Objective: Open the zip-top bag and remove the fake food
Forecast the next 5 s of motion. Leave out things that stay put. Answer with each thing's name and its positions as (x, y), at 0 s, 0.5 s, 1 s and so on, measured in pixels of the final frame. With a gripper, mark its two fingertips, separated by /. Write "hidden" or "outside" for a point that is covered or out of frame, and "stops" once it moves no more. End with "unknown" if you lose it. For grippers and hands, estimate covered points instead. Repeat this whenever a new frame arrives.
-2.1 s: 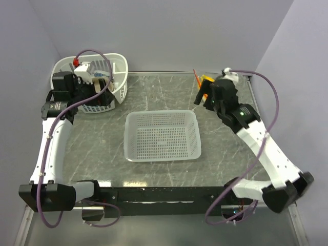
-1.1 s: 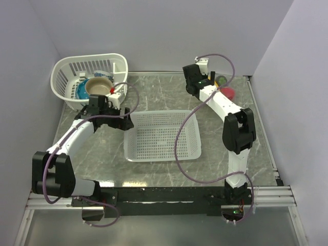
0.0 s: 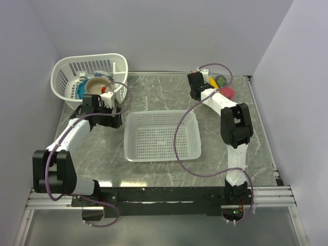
clear zip-top bag with orange zipper: (214, 89) (208, 85) (196, 78) (168, 94) (135, 121) (117, 129) (116, 133) (118, 135) (122, 136) (122, 135) (118, 133)
shallow white perforated tray: (162, 136) (173, 137) (189, 138) stops
yellow banana bunch: (209, 86) (202, 84) (189, 80) (161, 96) (130, 122) (110, 128) (109, 133) (113, 136) (117, 136) (117, 135) (114, 132)
green grape bunch: hidden hidden (195, 87) (173, 101) (145, 124) (124, 139) (122, 141) (128, 142) (133, 141) (132, 140) (125, 140)
red dragon fruit: (226, 94) (218, 93) (204, 93) hidden hidden (131, 137) (130, 139) hidden hidden hidden hidden
robot's left gripper: (107, 119)/(122, 123) (120, 127)/(134, 133) (139, 130)/(150, 138) (68, 78)/(86, 83) (70, 97)/(81, 103) (76, 107)/(86, 113) (96, 109)/(105, 124) (111, 115)/(114, 125) (113, 124)/(116, 132) (113, 129)/(113, 129) (105, 126)/(105, 126)
robot's right gripper: (206, 97)/(207, 97) (207, 89)/(207, 89) (205, 73)/(205, 73) (161, 66)/(161, 66) (118, 107)/(118, 107) (117, 124)/(117, 124) (115, 125)/(115, 125) (126, 130)/(126, 130) (129, 125)/(129, 125) (119, 115)/(132, 106) (151, 129)/(159, 120)

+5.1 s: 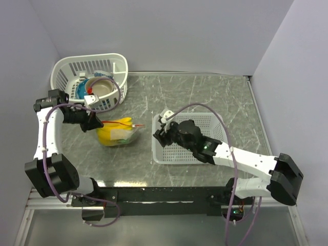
clear zip-top bag with orange zipper: (118, 132) (118, 131) (117, 132) (116, 132) (115, 133) (114, 134) (114, 134) (115, 134) (117, 133) (120, 131) (128, 124)
yellow banana bunch: (114, 131) (114, 131) (113, 131) (113, 131) (112, 133) (111, 134) (111, 134) (112, 134) (114, 133) (118, 131) (125, 125)
green grape bunch: (124, 140) (123, 140) (122, 141) (122, 142) (121, 142) (121, 143) (122, 143) (122, 143) (125, 141) (129, 138) (137, 130)
robot's left gripper: (104, 125)/(104, 125) (103, 125)/(103, 125) (103, 126)/(103, 126) (103, 126)/(103, 126) (111, 111)/(116, 125) (131, 119)/(132, 133) (133, 123)/(133, 129) (133, 125)/(133, 127) (132, 126)/(132, 127) (118, 122)/(118, 123) (94, 125)/(94, 125)
robot's right gripper: (153, 134)/(160, 126) (138, 127)/(143, 117) (137, 131)/(140, 123) (136, 129)/(137, 127) (135, 130)/(135, 130) (132, 127)/(132, 127) (133, 128)/(133, 128) (133, 127)/(133, 127) (134, 127)/(134, 127) (140, 116)/(140, 116) (143, 109)/(143, 109)

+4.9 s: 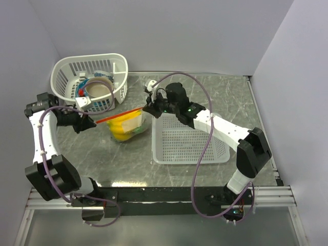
clear zip-top bag with orange zipper: (127, 125) (132, 124) (131, 127) (130, 128) (129, 129) (122, 134) (120, 141) (123, 149) (126, 152) (127, 155) (127, 155)
yellow banana bunch: (124, 125) (131, 124) (130, 127) (128, 129) (127, 130) (122, 135) (121, 143) (127, 152) (130, 155) (132, 156) (133, 156)
green grape bunch: (137, 130) (142, 130) (141, 134) (140, 136) hidden hidden (108, 147) (112, 155) (116, 154) (118, 153) (118, 153)
dark purple grape bunch: hidden (121, 137) hidden hidden hidden hidden (104, 143) (105, 151) stops
robot's left gripper: (95, 124)/(95, 125) (95, 110)/(104, 123) (116, 111)/(123, 122) (118, 112)/(122, 115) (117, 112)/(117, 112) (114, 116)/(114, 116) (113, 124)/(113, 124) (97, 110)/(112, 119) (97, 138)/(108, 142) (101, 139)/(107, 141) (106, 143)/(106, 143)
robot's right gripper: (144, 108)/(144, 108) (148, 107)/(148, 107) (147, 114)/(147, 114) (145, 119)/(145, 119) (140, 120)/(144, 114) (114, 137)/(117, 131) (113, 130)/(116, 126) (128, 137)/(132, 134) (137, 159)/(143, 156) (128, 174)/(138, 165) (123, 177)/(131, 166)

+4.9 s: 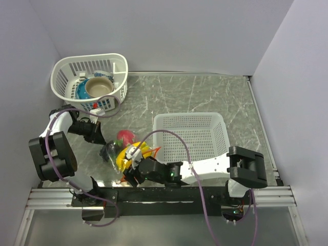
clear zip-top bag with orange zipper: (127, 155) (126, 155) (128, 153) (138, 154) (138, 155) (137, 156) (132, 154) (118, 150) (118, 148) (119, 150) (119, 152)
shallow white perforated tray: (191, 138) (191, 138) (193, 138) (203, 135) stops
yellow banana bunch: (133, 156) (132, 156) (137, 153) (148, 153) (148, 156) (147, 159) (144, 157) (140, 148) (177, 121) (197, 119) (190, 138)
green grape bunch: (118, 153) (118, 151) (119, 153) (128, 158) (128, 158) (128, 155) (123, 153) (111, 150) (114, 148) (118, 150) (119, 152)
red dragon fruit: (127, 139) (127, 138) (128, 138) (134, 141) (134, 141) (136, 141) (132, 139) (116, 135) (117, 133) (121, 136) (119, 138)
dark purple grape bunch: (107, 153) (106, 151) (108, 152) (116, 159) (117, 158) (117, 157) (112, 153) (96, 146) (96, 139) (101, 138) (101, 145)
dark round fruit: (114, 148) (113, 147) (114, 147) (123, 152) (123, 152) (124, 151) (119, 148) (105, 144) (109, 139) (116, 143) (113, 146)
robot's left gripper: (106, 143)/(106, 143) (106, 143)/(106, 143) (105, 141)/(105, 141) (98, 131)/(98, 131) (105, 146)/(113, 151) (114, 143)/(119, 146) (112, 141)/(112, 141) (94, 137)/(94, 137) (97, 128)/(97, 128) (103, 126)/(103, 126) (102, 136)/(102, 136)
robot's right gripper: (124, 178)/(132, 167) (119, 174)/(127, 165) (129, 165)/(129, 165) (142, 165)/(142, 165) (139, 170)/(139, 170) (136, 172)/(136, 172) (136, 171)/(136, 171) (144, 152)/(144, 152) (173, 125)/(173, 125) (192, 121)/(192, 121) (179, 136)/(196, 131)

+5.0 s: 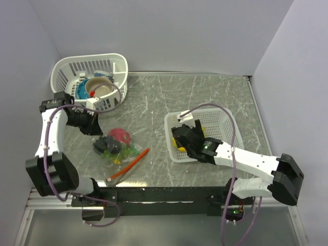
yellow banana bunch: (189, 138) (202, 137) stops
green grape bunch: (119, 152) (114, 151) (112, 151) (111, 151) (112, 152) (111, 151) (111, 151) (114, 152) (131, 156) (140, 154) (162, 123)
red dragon fruit: (119, 138) (118, 138) (118, 138) (117, 137) (117, 138) (117, 137) (116, 137) (118, 136) (135, 152) (148, 160) (151, 175)
single yellow banana: (116, 157) (113, 156) (112, 156) (111, 156) (112, 157) (111, 157) (111, 157) (113, 158) (123, 155) (130, 157) (132, 156)
dark round fruit: (114, 146) (103, 143) (102, 143) (102, 144) (102, 144) (102, 144) (102, 144) (104, 145) (110, 149) (116, 147) (123, 145)
robot's left gripper: (103, 133)/(103, 133) (96, 139)/(96, 139) (97, 140)/(97, 140) stops
robot's right gripper: (181, 136)/(195, 131) (150, 148)/(163, 139) (125, 165)/(136, 152) (124, 161)/(134, 150) (123, 169)/(133, 158) (122, 162)/(134, 152) (119, 160)/(130, 150) (126, 157)/(126, 156) (138, 160)/(138, 159) (147, 155)/(148, 155) (164, 118)/(165, 118)

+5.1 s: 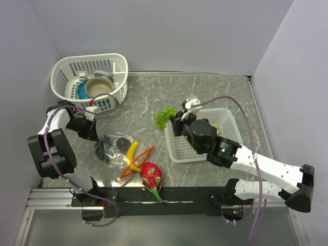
yellow banana bunch: (204, 136) (203, 135) (209, 136) (211, 136) (211, 136) (211, 136) (211, 136) (213, 136) stops
green grape bunch: (166, 117) (179, 131) (185, 133) (186, 133) (186, 133) (185, 133) stops
red dragon fruit: (152, 178) (152, 178) (152, 178) (150, 180) (150, 181) (164, 161) (182, 133) (188, 137) (192, 137) stops
robot's right gripper: (170, 116)/(171, 116) (183, 128)/(201, 127) (146, 161)/(162, 149) (138, 179)/(153, 167) (138, 181)/(152, 170) (150, 151)/(166, 142) (181, 125)/(197, 124) (170, 119)/(188, 115) (138, 175)/(147, 164) (132, 177)/(140, 167) (127, 167)/(136, 159)

